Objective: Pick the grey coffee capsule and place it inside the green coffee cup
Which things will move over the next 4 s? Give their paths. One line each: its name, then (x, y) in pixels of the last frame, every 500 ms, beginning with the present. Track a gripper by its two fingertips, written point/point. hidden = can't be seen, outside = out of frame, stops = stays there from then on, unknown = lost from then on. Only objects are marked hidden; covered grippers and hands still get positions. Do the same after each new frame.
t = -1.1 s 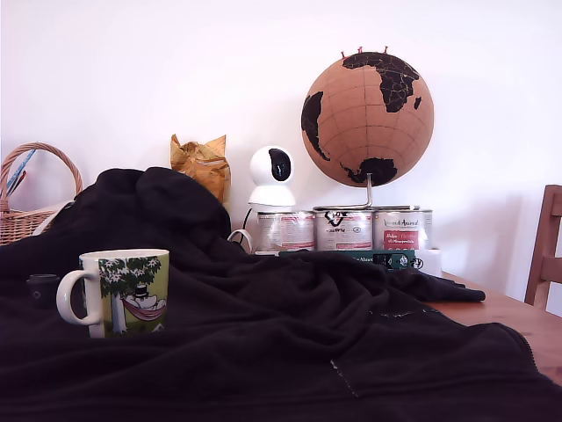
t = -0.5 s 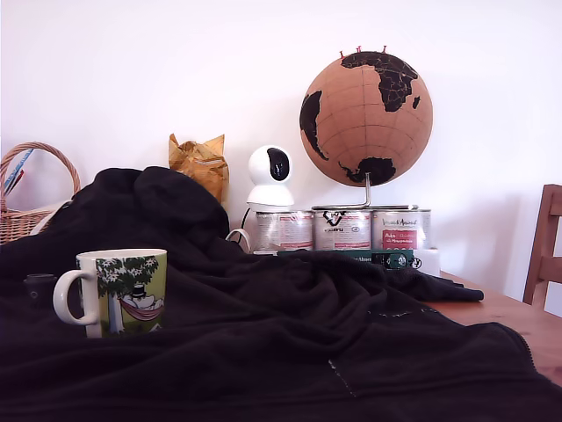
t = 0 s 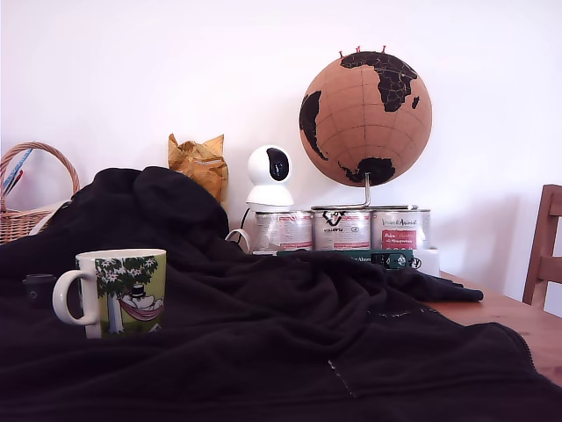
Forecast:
grey coffee capsule: (41, 291) (41, 291) (39, 287) (46, 273) (52, 261) (58, 228) (77, 187) (105, 205) (132, 224)
gripper: outside outside/(7, 193) (3, 301)/(50, 298) (20, 289)/(64, 285) (38, 287)/(60, 284) (63, 255)/(81, 250) (91, 174)/(108, 164) (133, 217)/(151, 206) (121, 228)/(145, 216)

